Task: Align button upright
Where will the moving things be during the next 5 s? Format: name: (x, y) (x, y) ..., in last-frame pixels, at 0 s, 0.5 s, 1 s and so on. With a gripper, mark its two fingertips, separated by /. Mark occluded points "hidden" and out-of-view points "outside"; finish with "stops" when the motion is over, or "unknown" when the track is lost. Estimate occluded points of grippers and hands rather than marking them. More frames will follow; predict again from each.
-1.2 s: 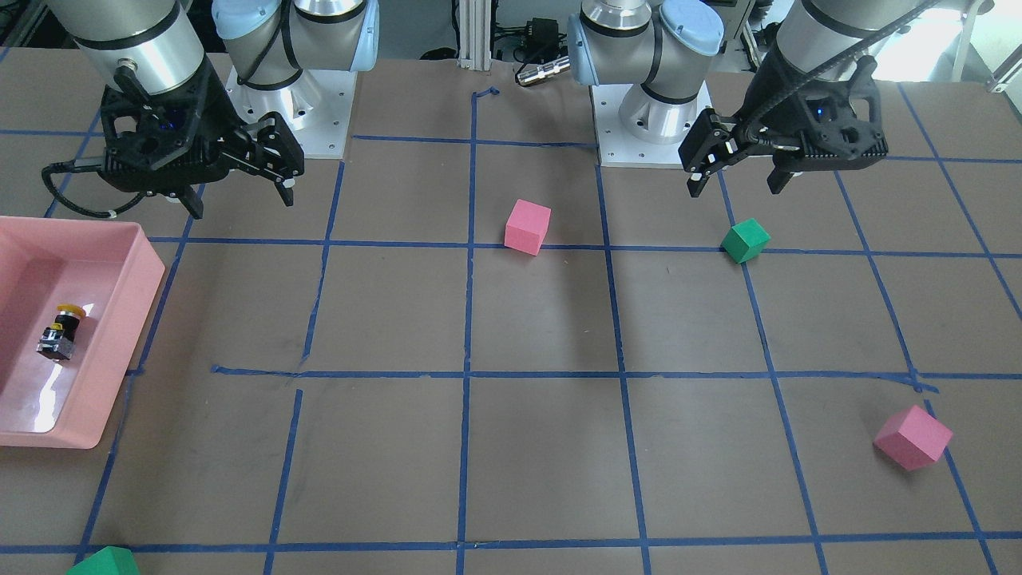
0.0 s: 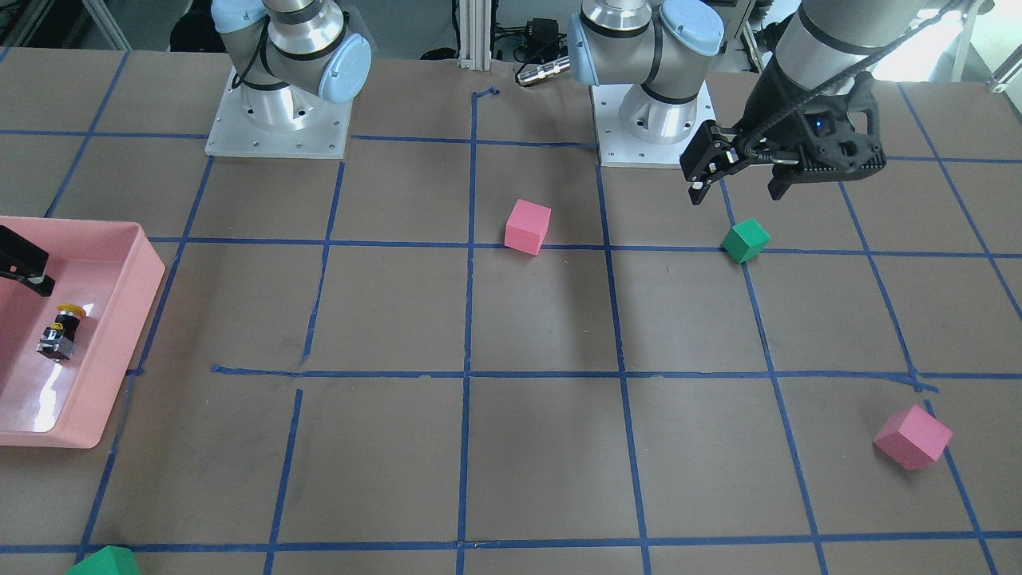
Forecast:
robot's right gripper: (49, 289)/outside (56, 325)/outside (75, 338)/(15, 340) (84, 342)/(25, 346) (87, 344)/(29, 347) (90, 346)/(33, 346) (94, 340)/(37, 340) (92, 337)/(46, 337) (70, 337)/(49, 337) (28, 324)/(2, 325) (133, 334)/(105, 335)

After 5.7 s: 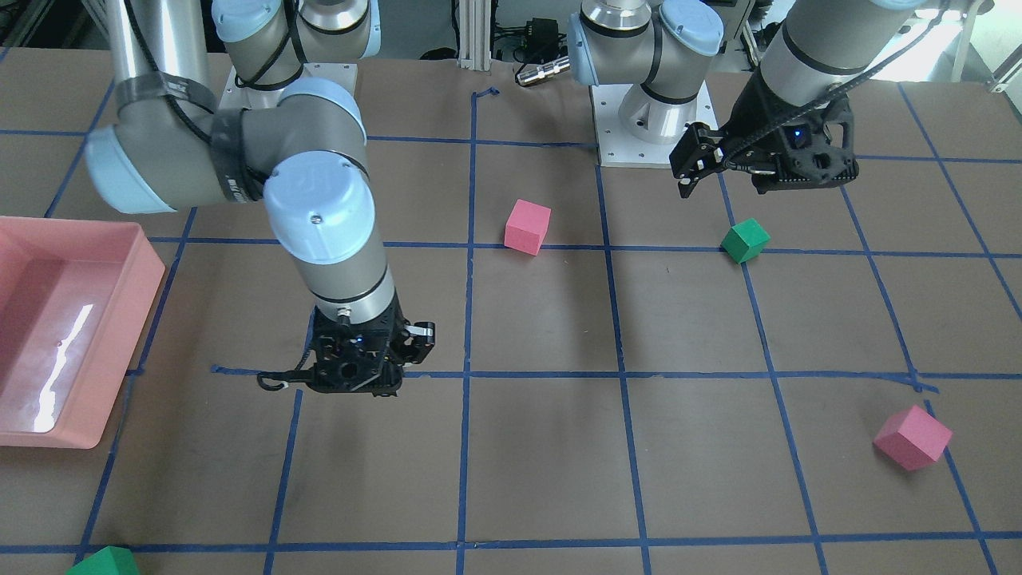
robot's left gripper: (755, 189)/(685, 193) (763, 205)/(691, 207) (761, 220)/(689, 220) (748, 229)/(677, 228) (718, 231)/(648, 228) (713, 226)/(643, 222) (715, 215)/(643, 211) (665, 183)/(594, 173) (617, 187)/(553, 177) (572, 216)/(514, 204) (550, 241)/(494, 227)
robot's right gripper: (397, 365)/(373, 366) (470, 377)/(449, 377) (487, 382)/(467, 383) (487, 379)/(467, 381) (489, 374)/(464, 377) (499, 360)/(442, 370) (409, 335)/(342, 347) (303, 262)/(224, 277) (288, 238)/(205, 251) (288, 236)/(205, 245) (289, 235)/(207, 241)

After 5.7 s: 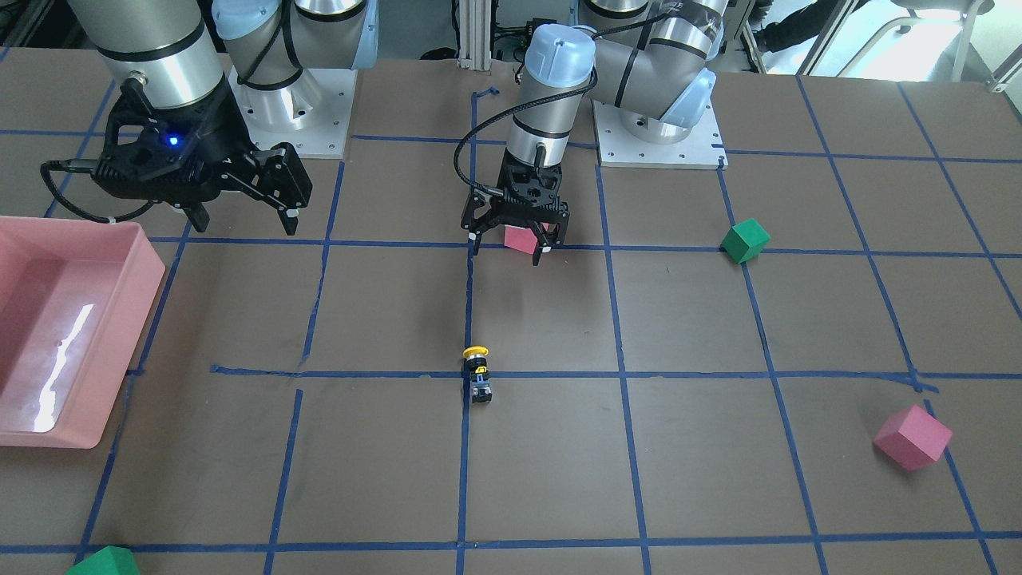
robot's left gripper: (532, 262)/(477, 253) (521, 280)/(468, 278) (512, 297)/(460, 297) (501, 320)/(449, 322) (495, 345)/(442, 348) (495, 349)/(444, 352) (494, 353)/(450, 355) (499, 359)/(457, 361) (484, 363)/(463, 364) (489, 356)/(469, 357) (511, 331)/(490, 332)

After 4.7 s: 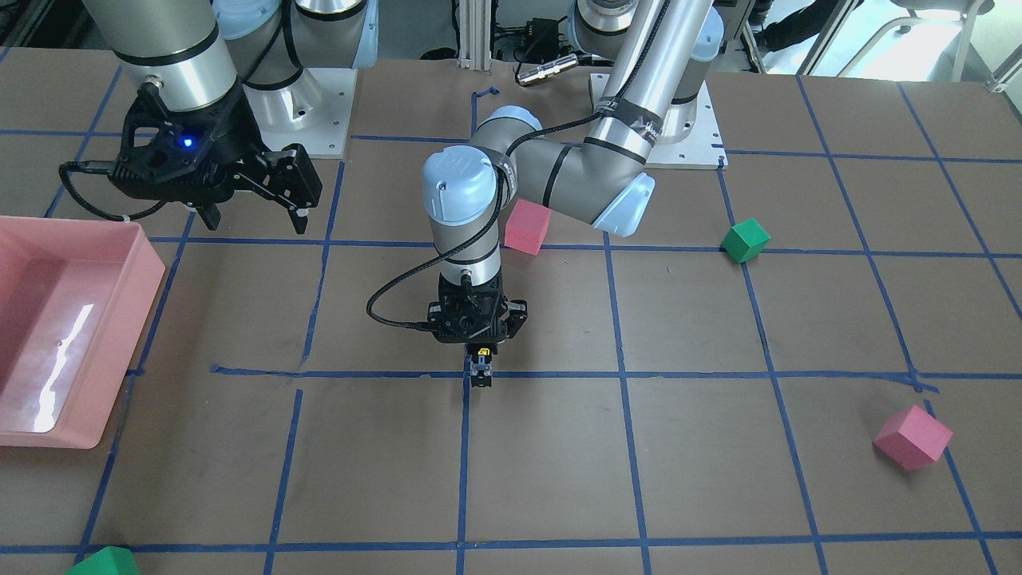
robot's left gripper: (494, 350)/(474, 350) (528, 314)/(507, 315) (562, 263)/(541, 265) (572, 233)/(550, 232) (575, 232)/(554, 228) (583, 264)/(564, 257) (581, 304)/(563, 296) (550, 303)/(533, 293) (540, 294)/(525, 282) stops

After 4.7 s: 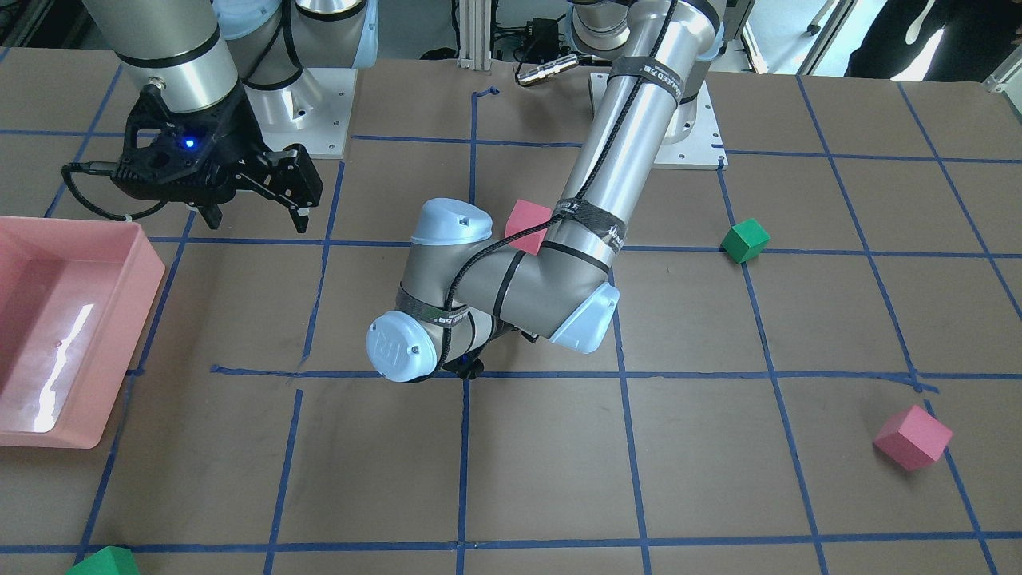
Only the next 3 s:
robot's left gripper: (543, 298)/(529, 286) (541, 301)/(527, 289) (539, 316)/(506, 288) (551, 295)/(505, 262) (593, 284)/(531, 267) (682, 308)/(606, 313) (764, 293)/(679, 300)

